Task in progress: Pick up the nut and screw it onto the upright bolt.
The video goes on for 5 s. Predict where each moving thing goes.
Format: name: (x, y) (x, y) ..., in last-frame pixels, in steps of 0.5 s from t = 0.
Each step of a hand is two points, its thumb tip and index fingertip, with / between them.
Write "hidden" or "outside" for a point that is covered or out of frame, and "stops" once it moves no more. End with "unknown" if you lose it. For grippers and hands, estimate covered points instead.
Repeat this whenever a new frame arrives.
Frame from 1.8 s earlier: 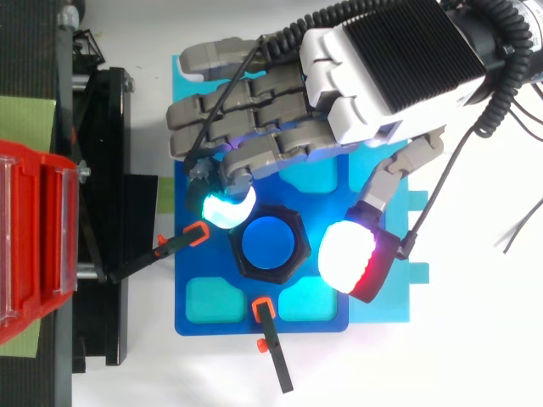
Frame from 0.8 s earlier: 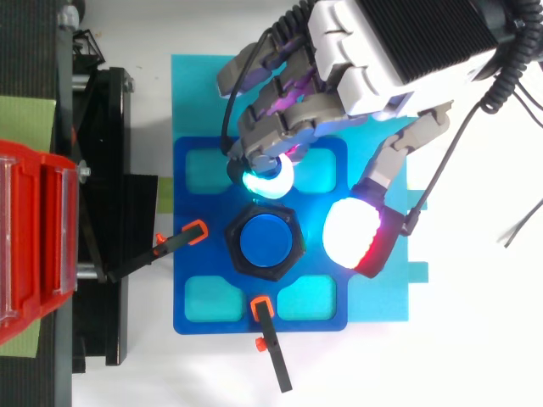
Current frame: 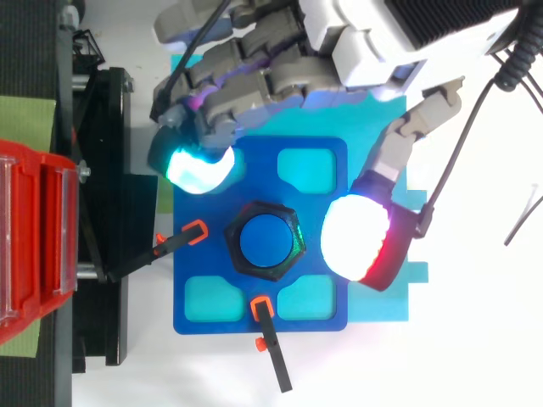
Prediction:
five-fingered robot hand: (347, 249)/(199, 178) (334, 284)/(188, 221) (332, 290)/(191, 227) (333, 289)/(202, 226) (333, 287)/(212, 222) (335, 276)/(223, 209) (340, 261)/(239, 197) (347, 253)/(242, 190) (353, 252)/(227, 184) (352, 269)/(201, 207) (344, 297)/(192, 251)

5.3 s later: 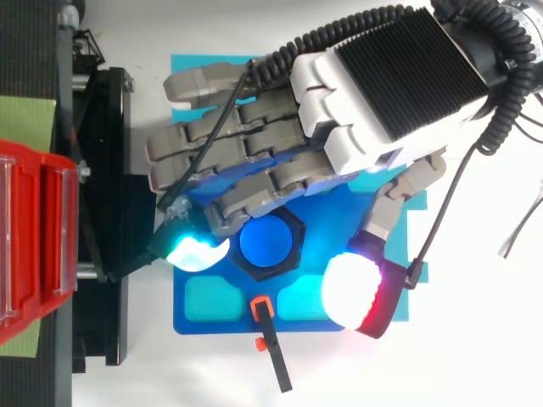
five-fingered robot hand: (344, 301)/(197, 258) (335, 290)/(188, 243) (331, 285)/(188, 235) (332, 287)/(201, 238) (333, 285)/(211, 235) (333, 277)/(221, 223) (336, 267)/(236, 209) (340, 255)/(253, 197) (344, 244)/(271, 184) (345, 255)/(251, 190) (344, 281)/(206, 208)

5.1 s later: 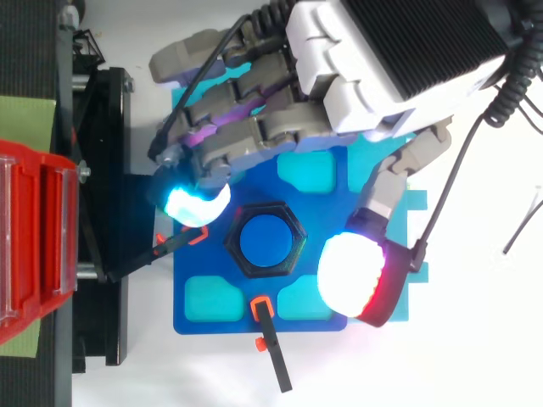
five-fingered robot hand: (344, 286)/(197, 212) (337, 311)/(173, 246) (337, 310)/(183, 261) (335, 296)/(191, 250) (334, 286)/(199, 239) (333, 276)/(209, 229) (333, 269)/(221, 218) (335, 260)/(230, 209) (340, 247)/(237, 198) (341, 245)/(241, 196) (342, 246)/(243, 193)

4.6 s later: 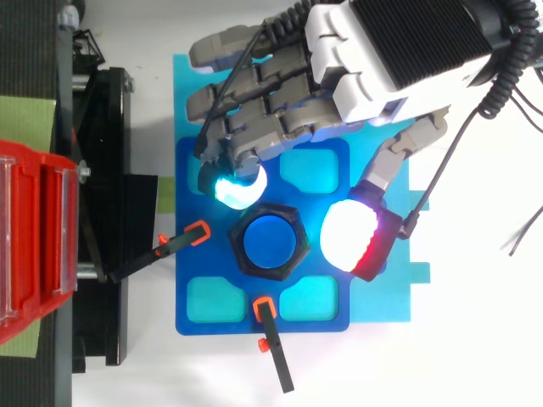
five-fingered robot hand: (341, 245)/(242, 196) (342, 247)/(243, 192) (342, 247)/(244, 192) (340, 248)/(246, 190) (337, 253)/(246, 189) (338, 258)/(240, 188) (340, 259)/(225, 186) (338, 264)/(221, 191) (334, 278)/(227, 206) stops

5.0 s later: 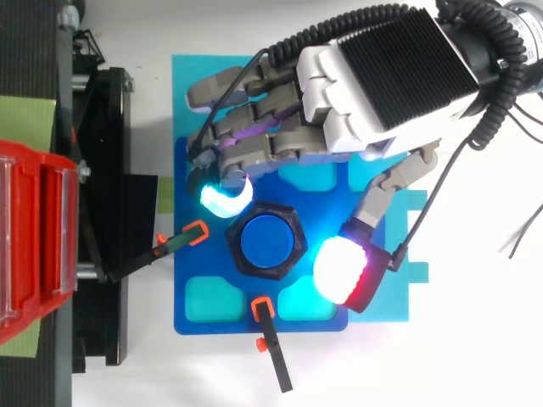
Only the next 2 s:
five-fingered robot hand: (333, 278)/(227, 204) (332, 276)/(218, 210) (332, 276)/(206, 227) stops

